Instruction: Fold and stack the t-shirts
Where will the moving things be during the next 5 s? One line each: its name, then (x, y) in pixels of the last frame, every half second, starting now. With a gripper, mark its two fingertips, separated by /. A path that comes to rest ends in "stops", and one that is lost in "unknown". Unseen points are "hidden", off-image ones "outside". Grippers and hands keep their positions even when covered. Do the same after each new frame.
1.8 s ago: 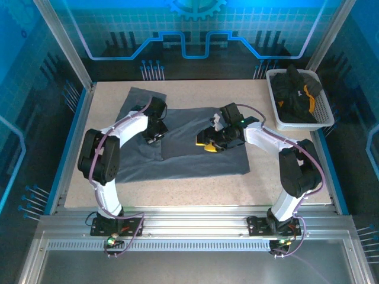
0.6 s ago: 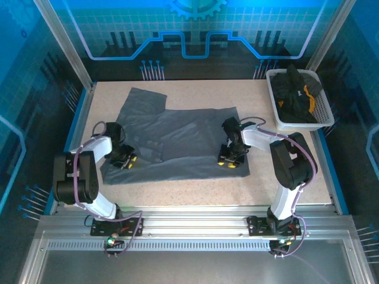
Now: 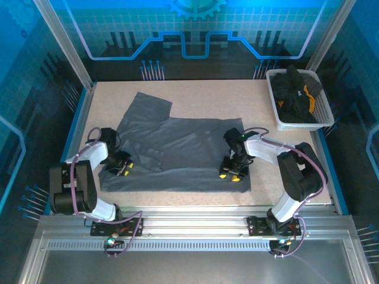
grey t-shirt: (175, 151) (175, 151) (175, 151) (175, 151) (175, 151) (175, 151) (175, 151) (175, 151) (175, 152) (176, 154) (176, 162)
robot's left gripper: (127, 172)/(130, 167) (126, 109)/(130, 103) (129, 100)/(133, 94) (135, 100)/(140, 94) (140, 104)/(143, 101) (142, 104)/(142, 104) (140, 105)/(141, 104) (141, 109)/(141, 109) (140, 110)/(140, 109) (126, 113)/(126, 113) (111, 142)/(111, 141)
robot's right gripper: (223, 177)/(232, 179) (213, 125)/(222, 129) (217, 130)/(226, 134) (220, 135)/(229, 139) (224, 132)/(233, 137) (238, 119)/(245, 123) (236, 120)/(242, 123) (235, 118)/(241, 119) (238, 119)/(239, 119) (239, 118)/(240, 118) (245, 140)/(245, 140)

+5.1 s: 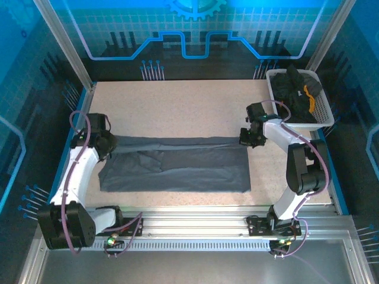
grey t-shirt: (176, 164) (176, 165) (176, 167) (176, 167) (176, 167) (177, 167) (178, 167) (178, 167) (182, 159) (186, 147) (187, 143)
robot's left gripper: (109, 146)/(109, 146) (105, 161)/(105, 161) (106, 173)/(106, 173) (106, 181)/(110, 175) (109, 153)/(114, 144) (114, 151)/(118, 145) (109, 148)/(112, 142) (115, 150)/(119, 144) (119, 151)/(119, 151) (124, 133)/(124, 133) (142, 128)/(147, 124)
robot's right gripper: (245, 143)/(246, 143) (247, 148)/(247, 148) (248, 159)/(248, 159) (249, 160)/(254, 161) (242, 160)/(242, 160) (246, 165)/(247, 165) (236, 153)/(239, 154) (233, 155)/(236, 155) (233, 151)/(236, 152) (235, 129)/(238, 131) (221, 111)/(228, 114)

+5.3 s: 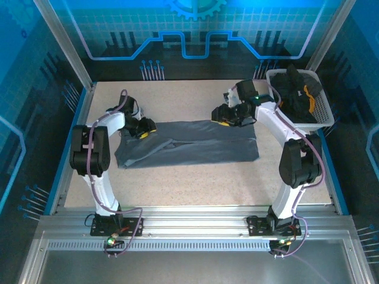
robot's left gripper: (148, 134)/(155, 130) (148, 135)/(156, 132) (153, 137)/(153, 137) (160, 147)/(160, 146) (167, 155)/(167, 155) (163, 162)/(169, 157) (136, 166)/(142, 159) (131, 182)/(137, 175) (134, 175)/(134, 175) (138, 179)/(138, 179) (139, 181)/(139, 181)
robot's right gripper: (212, 120)/(219, 122) (209, 125)/(216, 127) (208, 126)/(215, 128) (208, 129)/(216, 132) (210, 134)/(217, 136) (211, 135)/(218, 138) (211, 138)/(218, 140) (208, 143)/(215, 146) stops

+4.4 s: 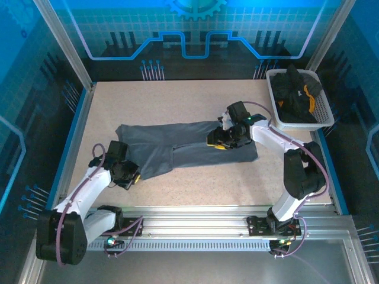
grey t-shirt: (184, 147) (184, 147) (185, 146) (185, 146) (185, 146) (186, 144) (189, 140) (195, 139) (200, 139) stops
robot's left gripper: (137, 178)/(138, 178) (141, 181)/(141, 181) (125, 169)/(125, 169) (119, 156)/(119, 156) (114, 153)/(119, 147) (138, 158)/(142, 152) (154, 128)/(157, 123) (186, 98)/(189, 92) (172, 102)/(179, 94) (169, 191)/(178, 185) (179, 195)/(185, 191)
robot's right gripper: (208, 144)/(215, 146) (208, 145)/(215, 147) (207, 143)/(214, 145) (207, 143)/(214, 145) (215, 141)/(222, 144) (234, 131)/(240, 132) (237, 156)/(244, 157) (207, 176)/(215, 177) (223, 164)/(234, 168) (231, 186)/(240, 189) (228, 185)/(233, 186)

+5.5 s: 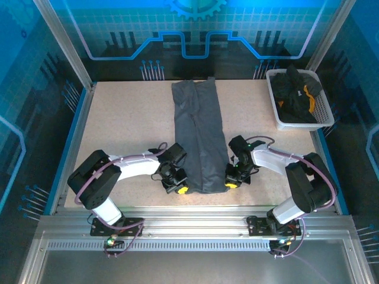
grey t-shirt: (201, 138) (200, 133) (199, 127) (198, 124) (198, 123) (197, 122) (197, 123) (195, 132) (194, 138) (194, 131) (194, 128)
robot's left gripper: (185, 191)/(185, 191) (175, 198)/(175, 198) (178, 153)/(178, 153) (177, 121)/(178, 120) (169, 134)/(174, 127) (175, 157)/(179, 149) (180, 150)/(180, 150) (171, 176)/(171, 176) (171, 149)/(171, 148) (173, 114)/(176, 105) (183, 140)/(187, 129)
robot's right gripper: (228, 185)/(229, 186) (227, 195)/(227, 195) (223, 155)/(223, 155) (215, 119)/(216, 120) (221, 120)/(231, 126) (220, 153)/(229, 159) (218, 149)/(218, 149) (218, 174)/(218, 174) (217, 143)/(217, 143) (211, 104)/(217, 110) (222, 115)/(230, 122)

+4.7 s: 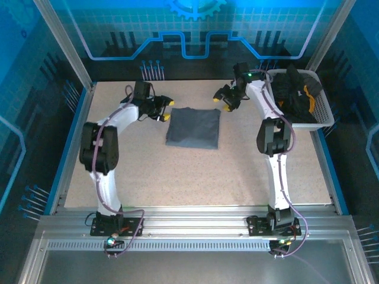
grey t-shirt: (194, 128) (194, 128) (193, 126) (155, 110) (138, 104) (130, 103) (127, 102) stops
robot's left gripper: (169, 115)/(173, 105) (194, 150)/(199, 139) (204, 146)/(206, 139) (161, 121)/(161, 120) (133, 114)/(133, 113) (134, 115)/(137, 97) (111, 135)/(129, 123) (112, 145)/(133, 140) (117, 142)/(137, 139) (118, 133)/(138, 130) (118, 133)/(138, 130)
robot's right gripper: (214, 101)/(222, 108) (225, 128)/(233, 134) (229, 134)/(236, 141) (228, 136)/(235, 142) (224, 137)/(231, 144) (218, 122)/(234, 131) (242, 127)/(264, 131) (241, 125)/(262, 123) (247, 126)/(268, 126) (246, 137)/(265, 135) (246, 134)/(266, 132)

